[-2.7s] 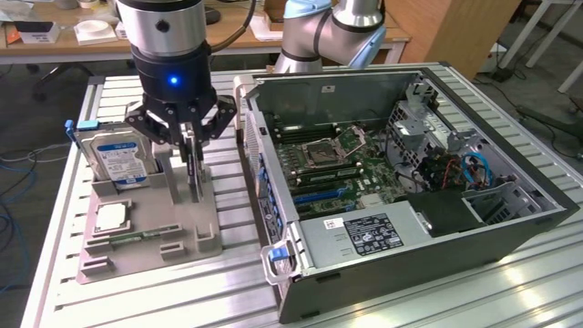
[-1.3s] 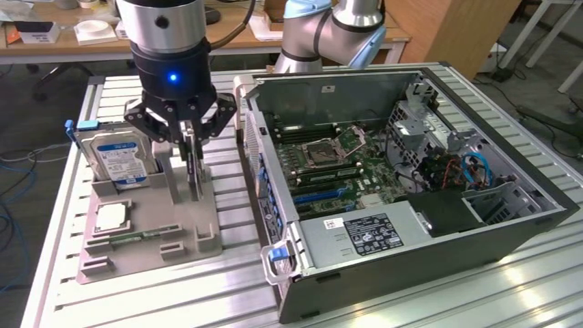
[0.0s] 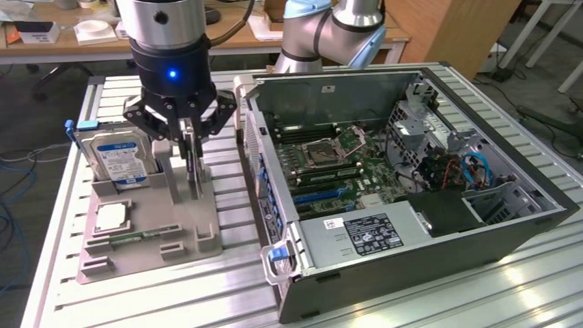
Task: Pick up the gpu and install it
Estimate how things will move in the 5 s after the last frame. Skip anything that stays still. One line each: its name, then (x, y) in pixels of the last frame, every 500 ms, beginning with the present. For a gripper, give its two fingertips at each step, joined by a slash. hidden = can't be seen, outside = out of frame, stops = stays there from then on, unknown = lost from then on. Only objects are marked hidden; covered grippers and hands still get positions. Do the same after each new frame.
graphics card: (193, 159) (193, 157) (193, 156) (192, 155) (192, 153) (192, 151) (191, 149) (191, 147) (191, 145) stops
gripper: (198, 157)/(186, 158) (198, 156)/(186, 157) (198, 155)/(186, 156) (198, 153)/(186, 155) (197, 152)/(185, 153) (197, 150)/(185, 151) (197, 147)/(185, 149) (196, 146)/(184, 147) stops

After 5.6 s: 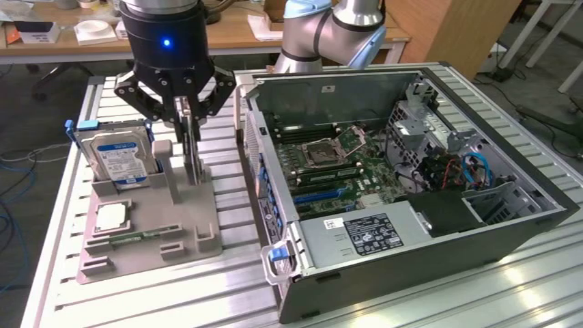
graphics card: (189, 140) (189, 139) (189, 138) (189, 137) (189, 135) (189, 134) (189, 133) (189, 131) stops
gripper: (196, 140)/(183, 142) (195, 139)/(183, 141) (195, 138)/(183, 139) (195, 137)/(182, 138) (195, 136)/(182, 137) (195, 135)/(182, 136) (194, 134)/(182, 135) (194, 132)/(181, 134) stops

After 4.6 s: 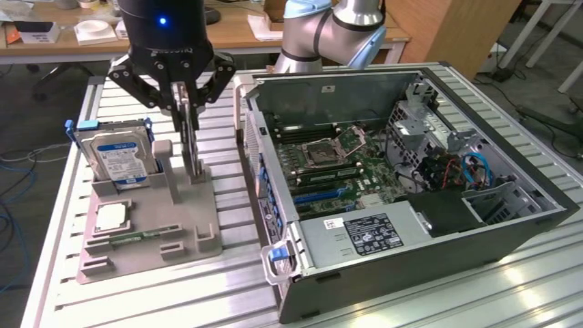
graphics card: (188, 128) (188, 127) (187, 125) (187, 123) (187, 121) (186, 119) (186, 118) (186, 116) (186, 114) stops
gripper: (194, 130)/(181, 131) (194, 129)/(181, 130) (193, 127)/(180, 128) (193, 125)/(180, 126) (193, 123)/(180, 125) (193, 122)/(179, 123) (192, 121)/(179, 122) (192, 120)/(179, 121) stops

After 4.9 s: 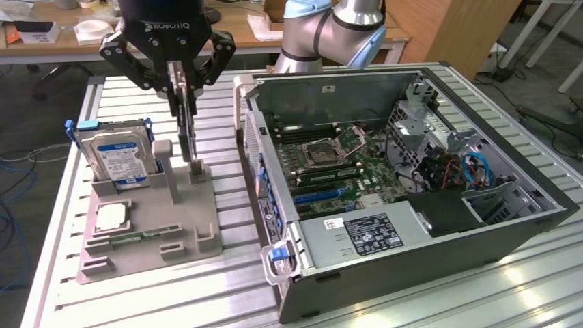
gripper: (191, 115)/(178, 117) (191, 114)/(178, 115) (191, 114)/(178, 115) (194, 114)/(180, 115) (196, 114)/(183, 115) (198, 114)/(184, 115) (199, 113)/(185, 115) stops

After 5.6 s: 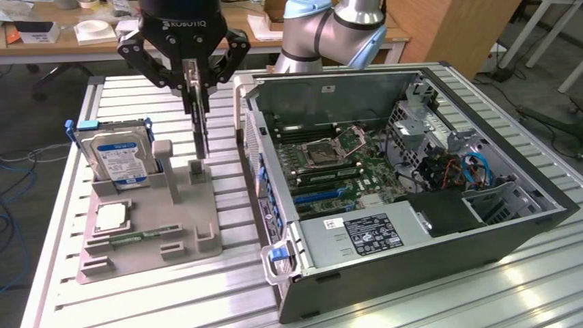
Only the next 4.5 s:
graphics card: (197, 108) (202, 108) (207, 108) (212, 108) (213, 108) (215, 107) (217, 107) (222, 106) (227, 106) (231, 105)
gripper: (204, 113)/(191, 114) (205, 113)/(192, 114) (206, 113)/(193, 114) (218, 112)/(205, 113) (218, 112)/(205, 113) (220, 111)/(207, 113) (222, 111)/(209, 112) (226, 111)/(213, 112) (231, 110)/(218, 112) (234, 110)/(221, 111)

